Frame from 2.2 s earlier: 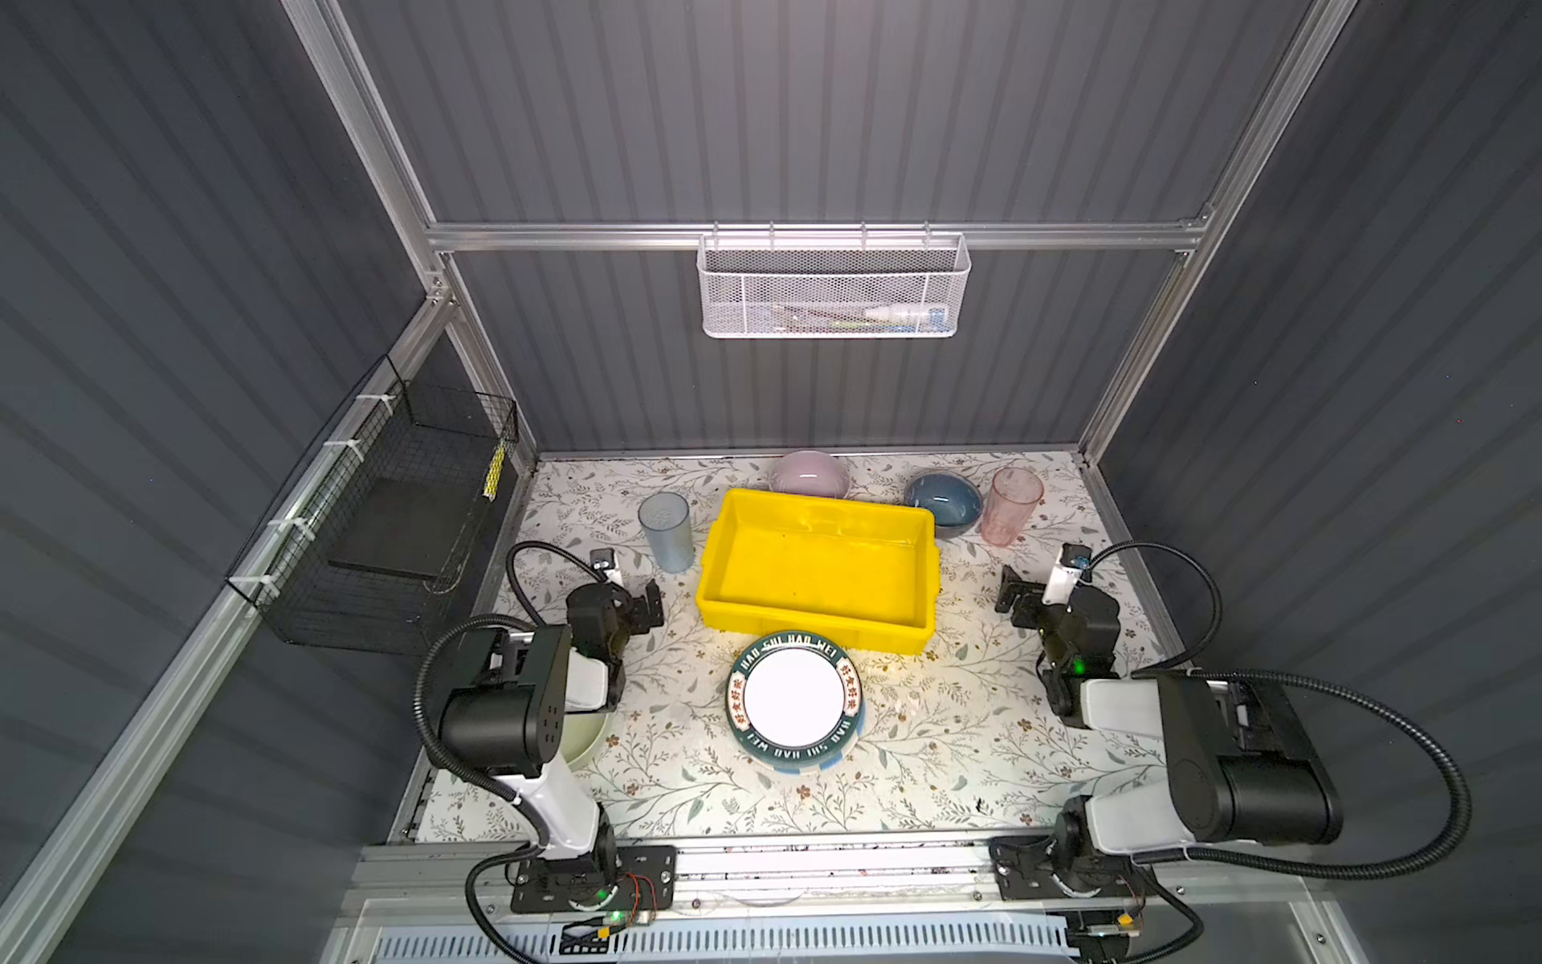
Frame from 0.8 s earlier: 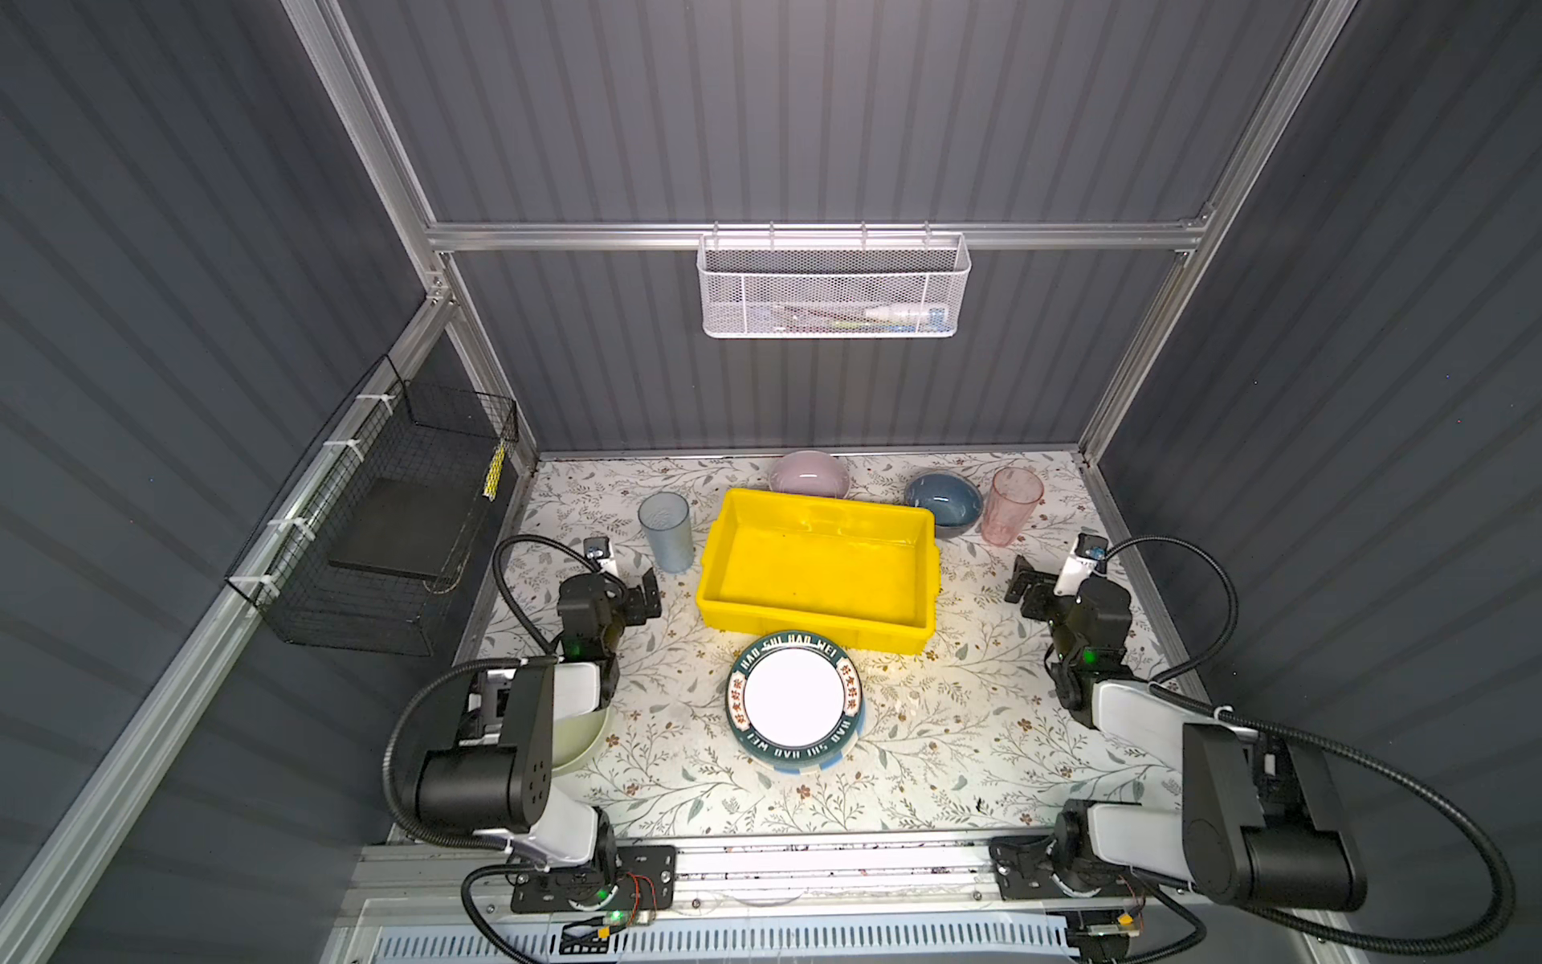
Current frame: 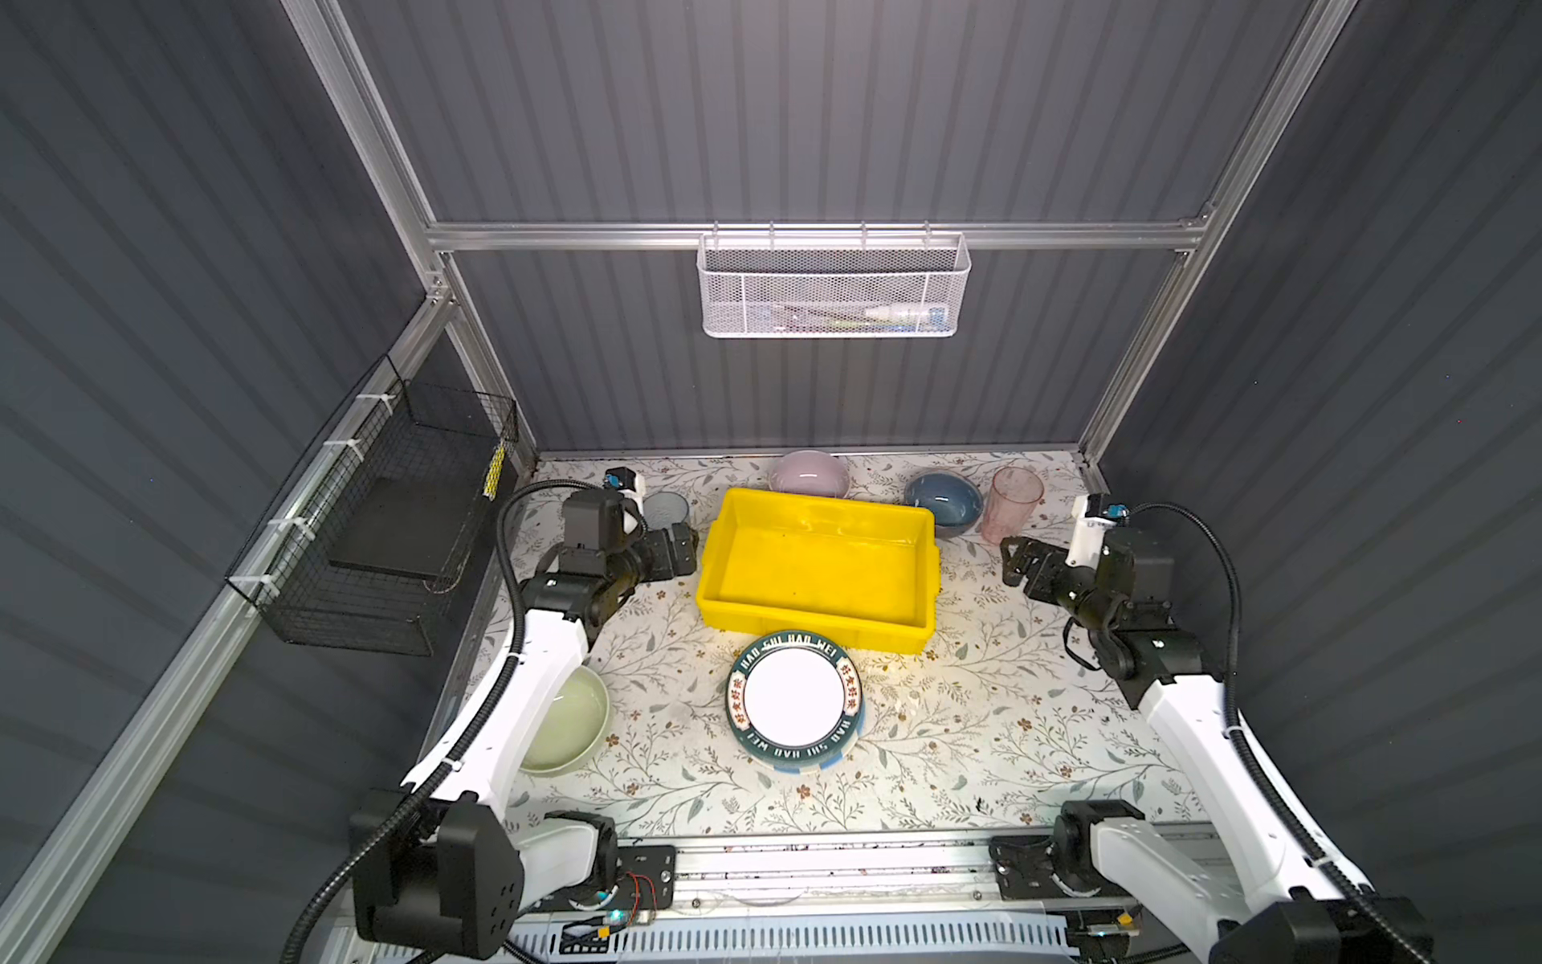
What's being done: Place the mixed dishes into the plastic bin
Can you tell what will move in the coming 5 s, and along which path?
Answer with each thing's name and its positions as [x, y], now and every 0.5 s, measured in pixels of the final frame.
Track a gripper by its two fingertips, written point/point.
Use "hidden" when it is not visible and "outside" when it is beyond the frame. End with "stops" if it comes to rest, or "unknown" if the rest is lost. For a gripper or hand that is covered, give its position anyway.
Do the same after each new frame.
robot's left gripper: [638, 544]/[694, 537] [673, 634]/[720, 624] [698, 674]/[729, 667] [717, 690]/[738, 685] [720, 699]/[734, 696] [721, 700]/[732, 698] [723, 698]/[731, 696] stops
robot's right gripper: [1003, 544]/[1057, 558] [933, 605]/[977, 608] [896, 671]/[932, 668] [877, 680]/[909, 676] [861, 694]/[888, 692] [853, 694]/[876, 693] [844, 686]/[862, 686] [841, 687]/[859, 687] [838, 683]/[853, 683] stops

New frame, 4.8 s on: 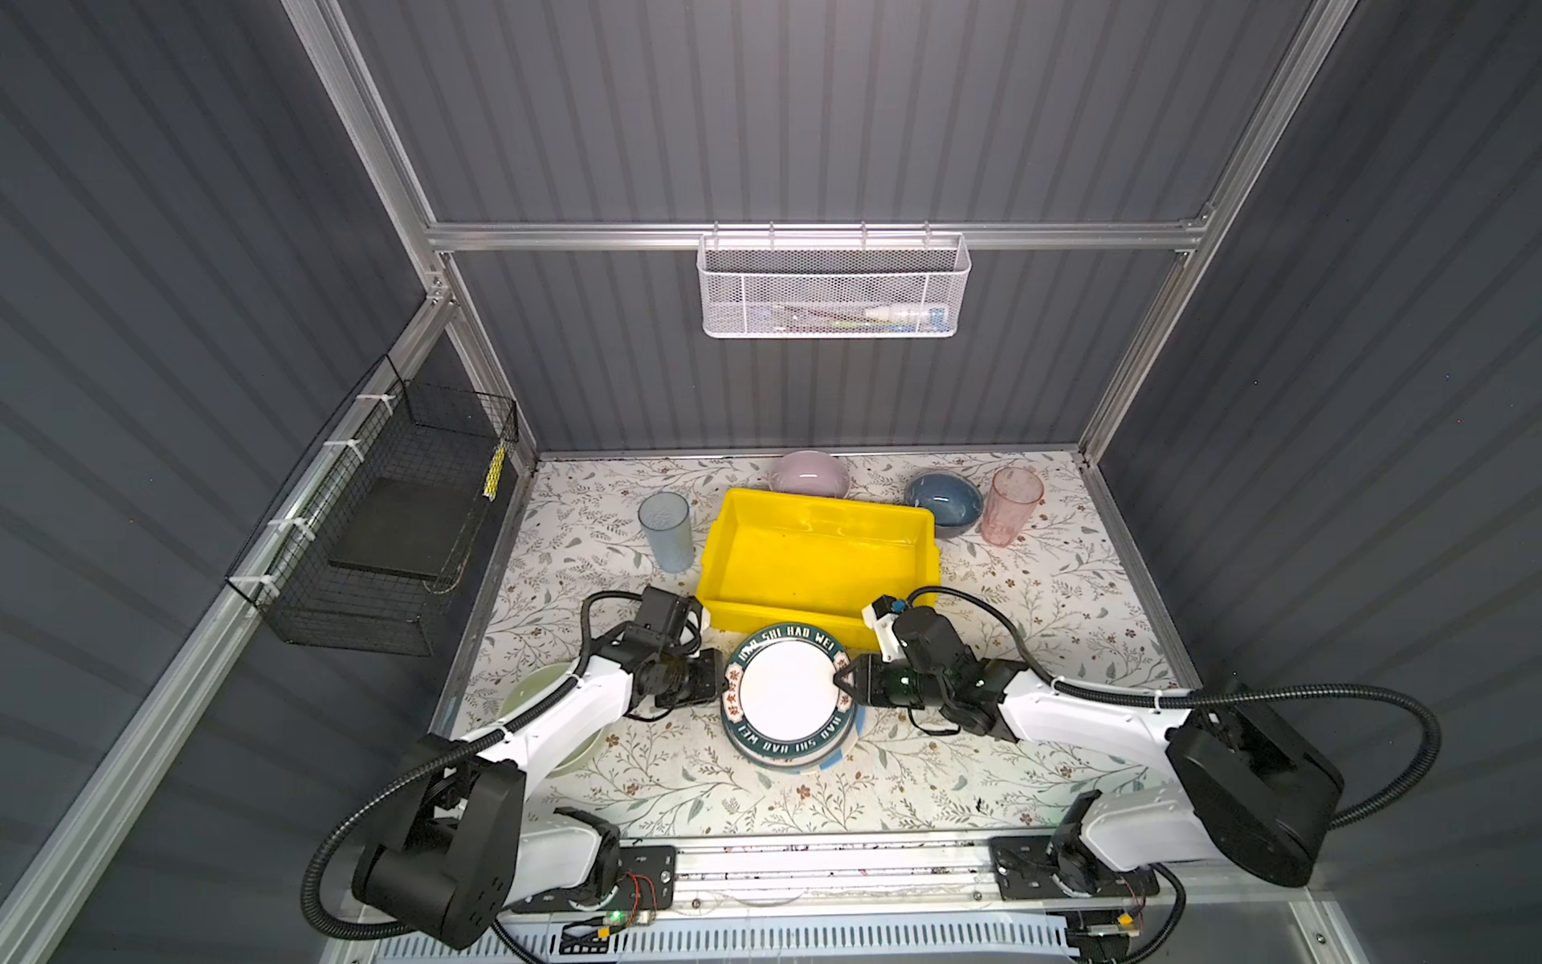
green-rimmed white plate: [785, 692] [794, 686] [802, 673] [814, 634] [830, 558] [819, 547] [795, 555] [781, 559] [781, 565] stops
robot's left gripper: [725, 688]/[729, 688] [726, 690]/[729, 689] [715, 671]/[733, 668] [695, 635]/[726, 632] [680, 565]/[708, 563] [688, 571]/[710, 572] [701, 579]/[717, 580] stops
robot's right gripper: [833, 680]/[843, 681] [837, 675]/[840, 675] [849, 670]/[851, 670] [882, 595]/[885, 596] [882, 531]/[885, 532] [861, 541]/[864, 542] [827, 544]/[830, 545] [820, 555]/[823, 557] [815, 561]/[822, 564] [810, 565]/[828, 572] [810, 567]/[834, 574]

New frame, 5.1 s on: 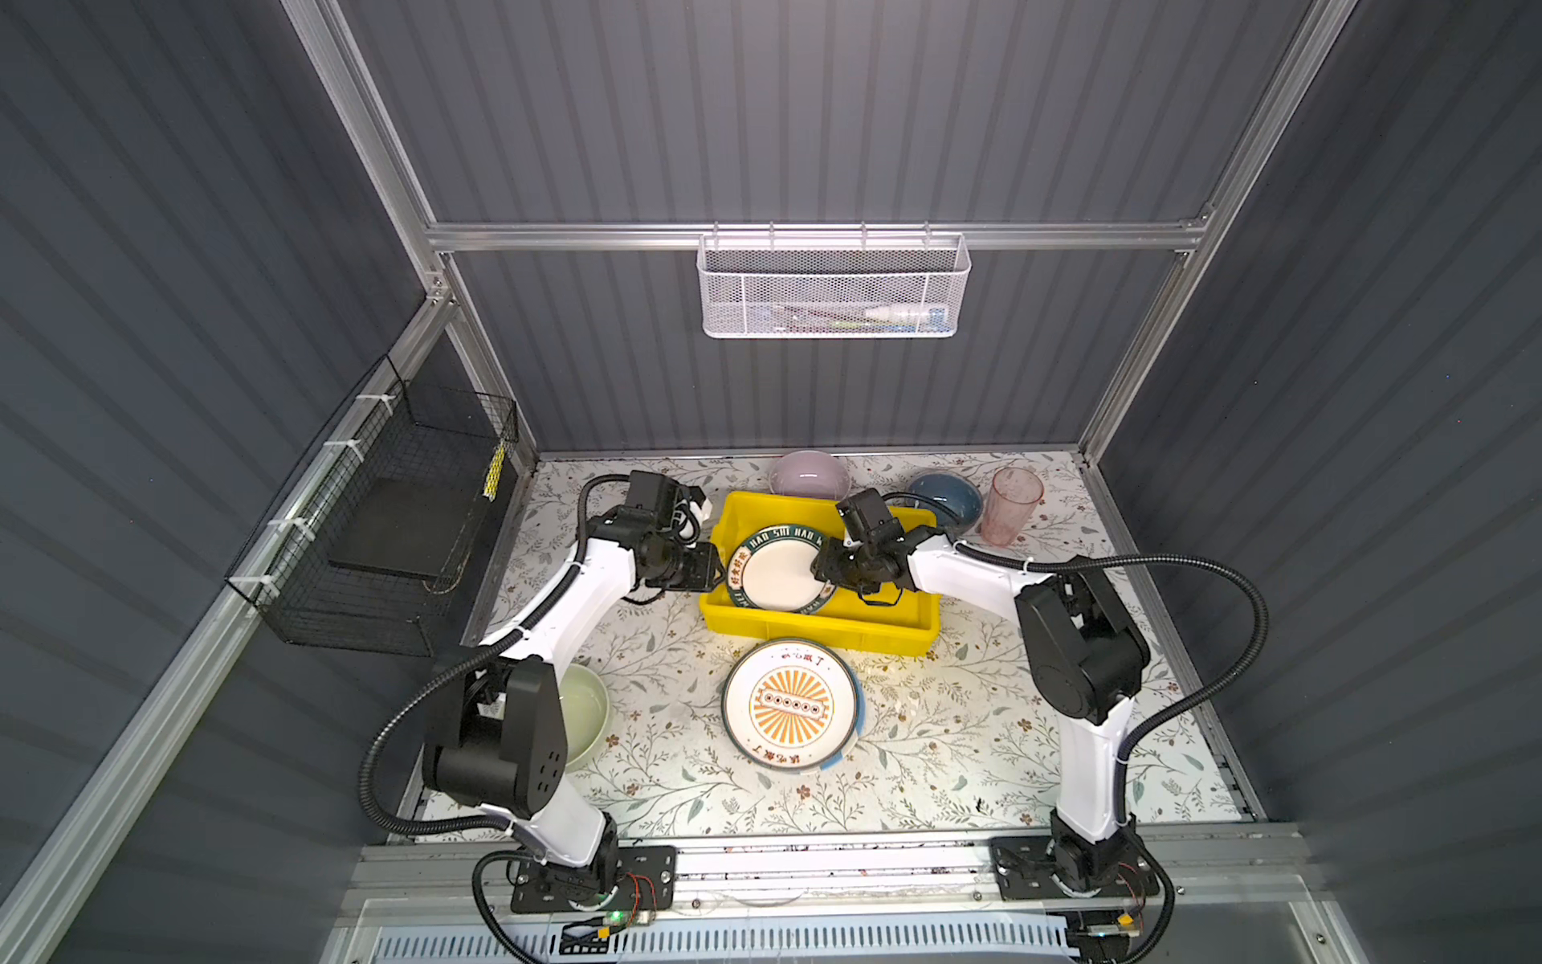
robot's left gripper: [705, 575]/[725, 576] [702, 593]/[727, 593] [693, 640]/[719, 637] [709, 672]/[733, 670] [710, 700]/[730, 698] [717, 704]/[734, 703] stops
robot's right gripper: [810, 568]/[836, 576] [818, 582]/[848, 590] [836, 566]/[871, 571] [851, 644]/[885, 643] [842, 694]/[871, 694] [842, 699]/[864, 699] stops

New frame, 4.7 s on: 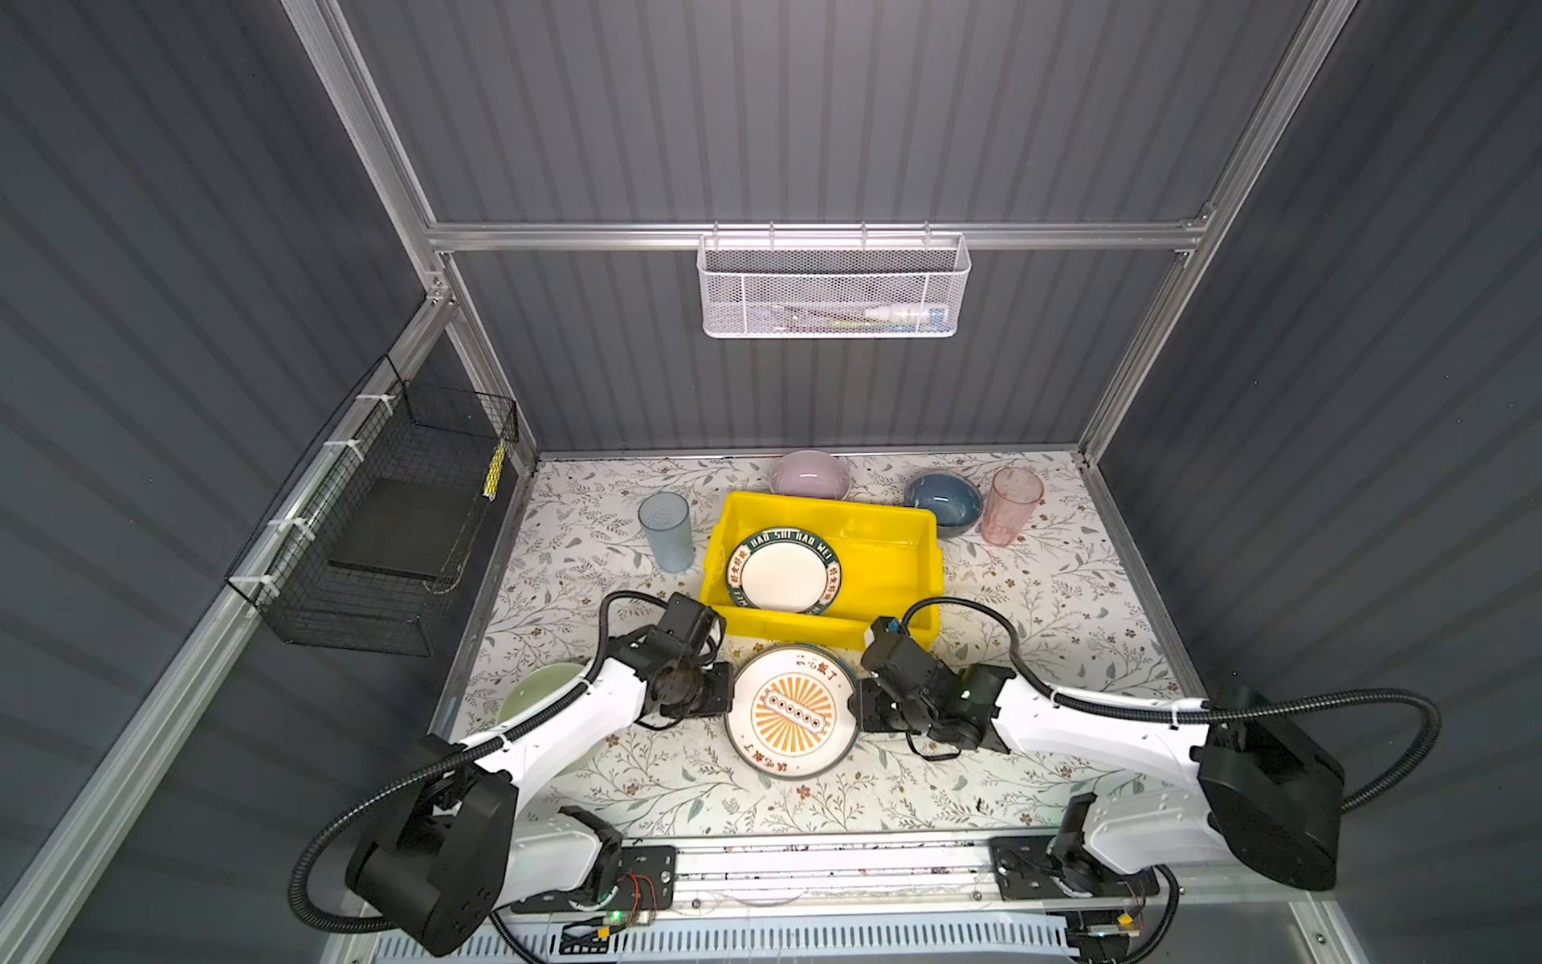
orange sunburst plate: [793, 711] [792, 711] [789, 709] [791, 709] [793, 710] [792, 710] [790, 709] [790, 707] [805, 700] [808, 653] [809, 599]
robot's left gripper: [726, 702]/[731, 702] [726, 702]/[731, 702] [723, 702]/[728, 702] [726, 703]/[730, 703] [728, 703]/[732, 702] [727, 703]/[732, 703] [727, 703]/[731, 703] [726, 700]/[734, 699] [710, 663]/[736, 661] [701, 587]/[736, 586] [689, 585]/[719, 584]
robot's right gripper: [849, 704]/[862, 704] [850, 702]/[860, 703] [843, 696]/[853, 698] [830, 699]/[847, 701] [845, 693]/[863, 693] [842, 691]/[857, 692] [827, 692]/[839, 694] [835, 693]/[837, 694] [850, 686]/[853, 687] [863, 577]/[865, 578] [858, 535]/[860, 536]

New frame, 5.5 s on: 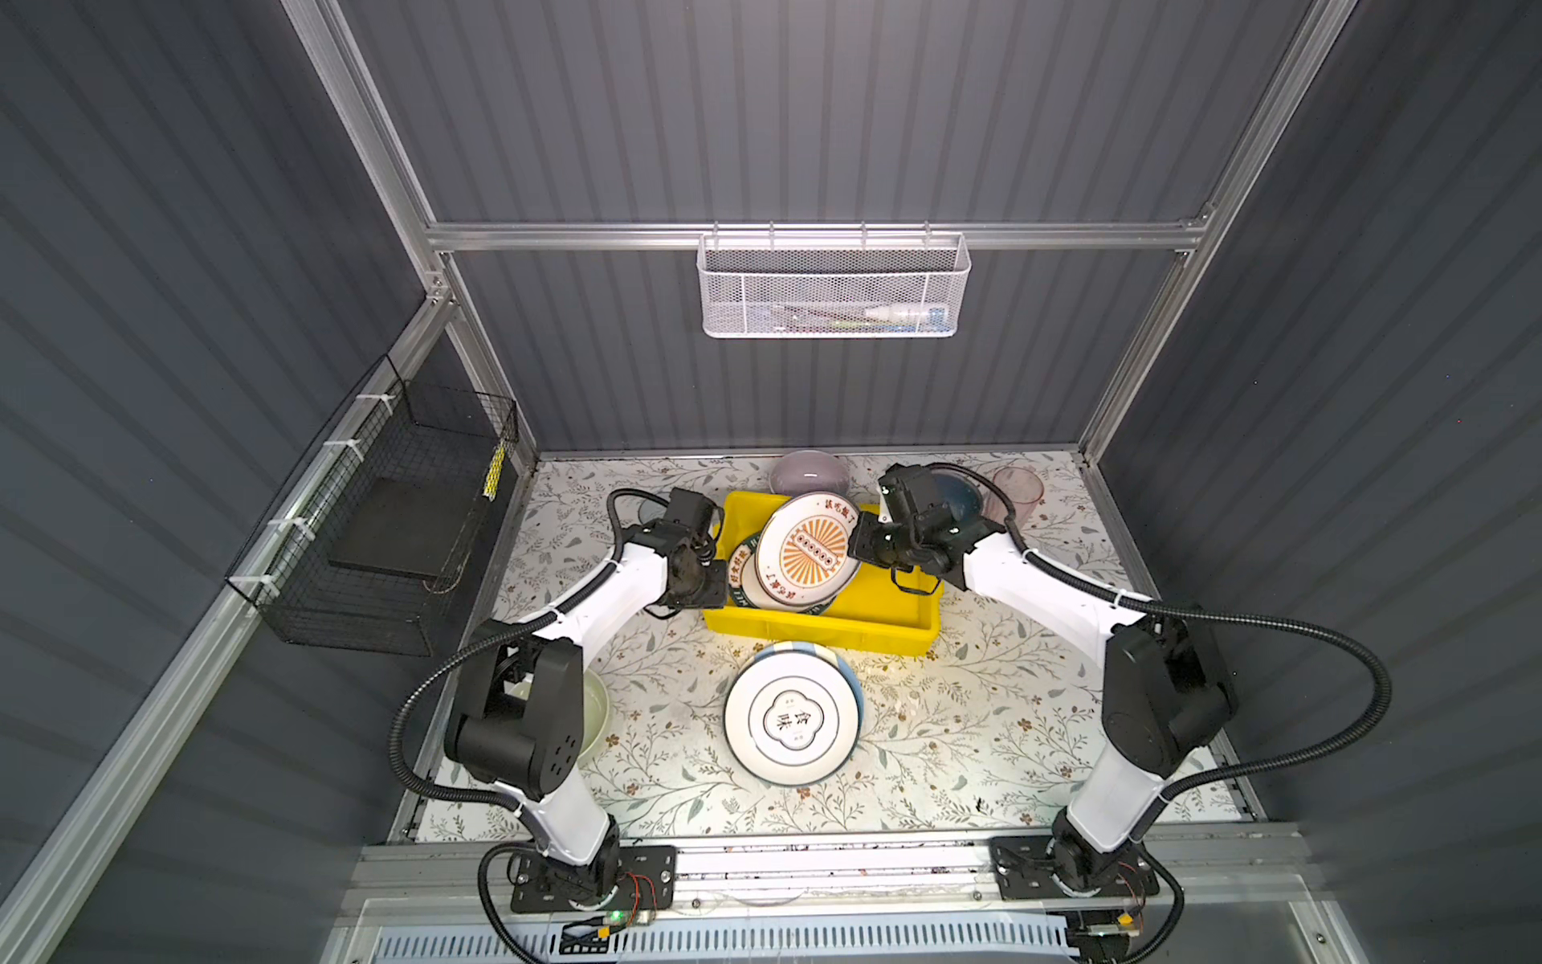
orange sunburst plate: [810, 549] [804, 555] [798, 561] [793, 566] stops
robot's left gripper: [698, 596]/[721, 596] [705, 594]/[724, 593] [706, 594]/[722, 593] [707, 595]/[725, 594] [709, 595]/[728, 594] [710, 595]/[729, 594] [708, 592]/[729, 591] [697, 584]/[731, 583] [694, 619]/[728, 618] [688, 676]/[720, 672] [701, 698]/[729, 694]
robot's right gripper: [849, 541]/[852, 542] [832, 559]/[835, 561] [817, 557]/[825, 561] [815, 557]/[836, 565] [816, 572]/[844, 578] [813, 572]/[845, 578] [809, 575]/[845, 579] [819, 547]/[856, 550] [837, 586]/[873, 586] [847, 651]/[878, 644] [845, 691]/[871, 686]

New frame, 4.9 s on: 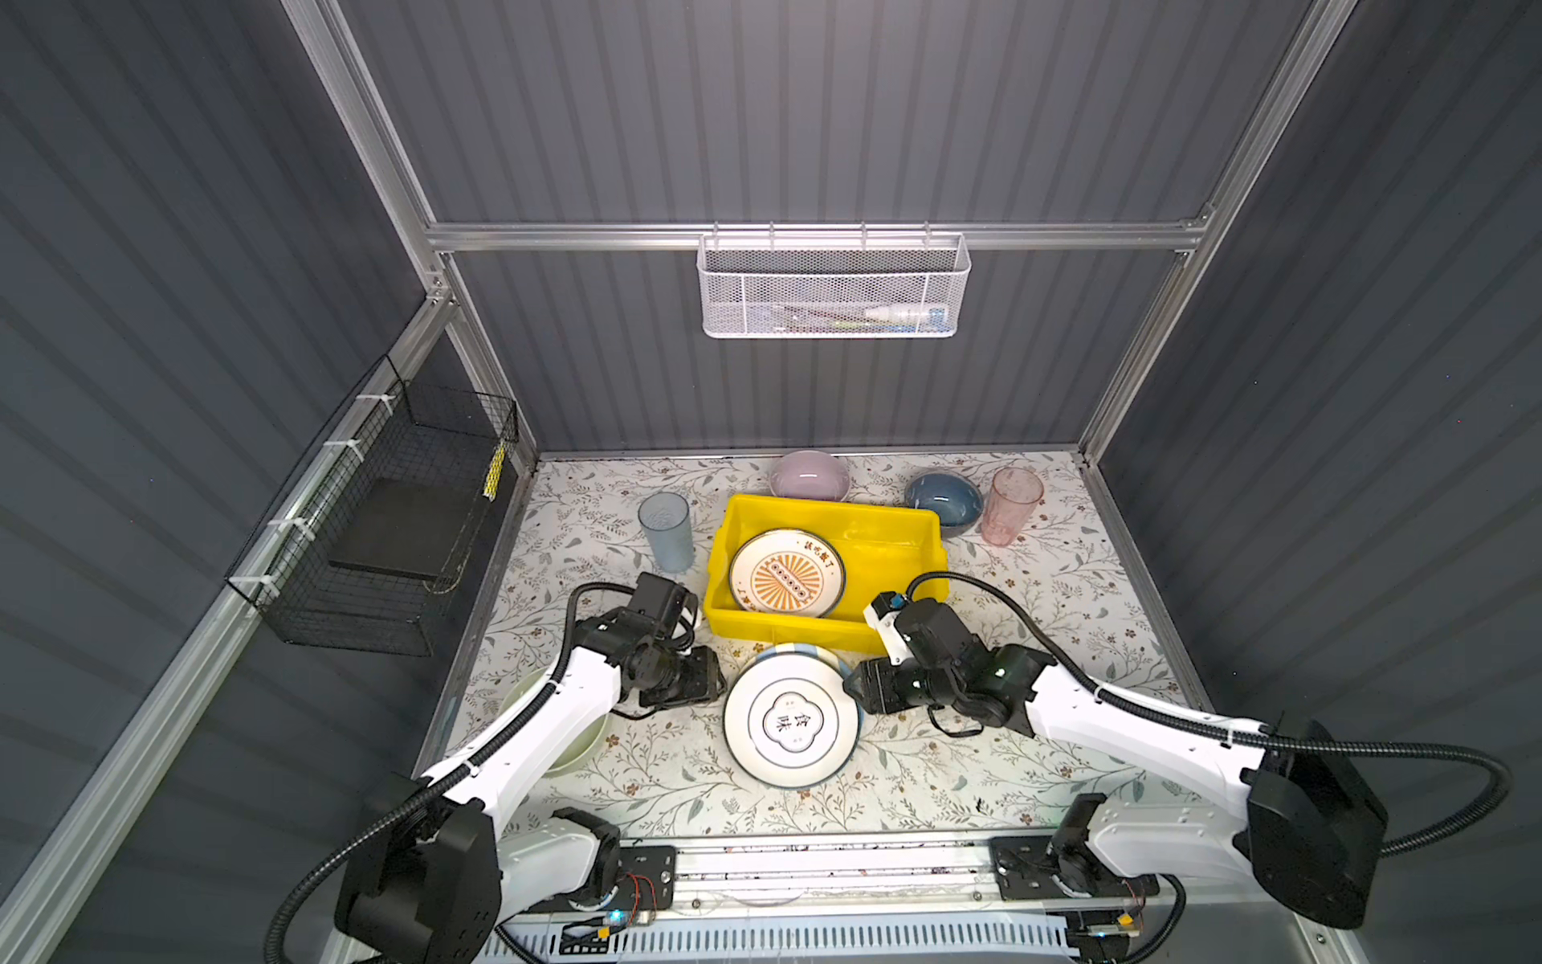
white plate with black characters: [790, 718] [790, 718] [790, 718] [790, 716] [790, 713] [789, 712] [789, 711] [790, 724] [808, 680] [836, 579] [826, 554]
robot's left gripper: [699, 694]/[726, 690] [708, 704]/[726, 701] [716, 707]/[729, 705] [726, 707]/[732, 706] [727, 708]/[733, 707] [728, 706]/[733, 705] [728, 706]/[733, 705] [712, 694]/[726, 692] [672, 645]/[709, 643] [674, 607]/[723, 605] [690, 595]/[727, 594]
robot's right gripper: [845, 687]/[871, 681] [844, 703]/[864, 699] [841, 709]/[859, 707] [836, 710]/[852, 709] [839, 705]/[850, 706] [838, 700]/[849, 700] [837, 704]/[843, 705] [839, 708]/[842, 708] [856, 663]/[858, 663] [889, 564]/[892, 565] [868, 550]/[871, 551]

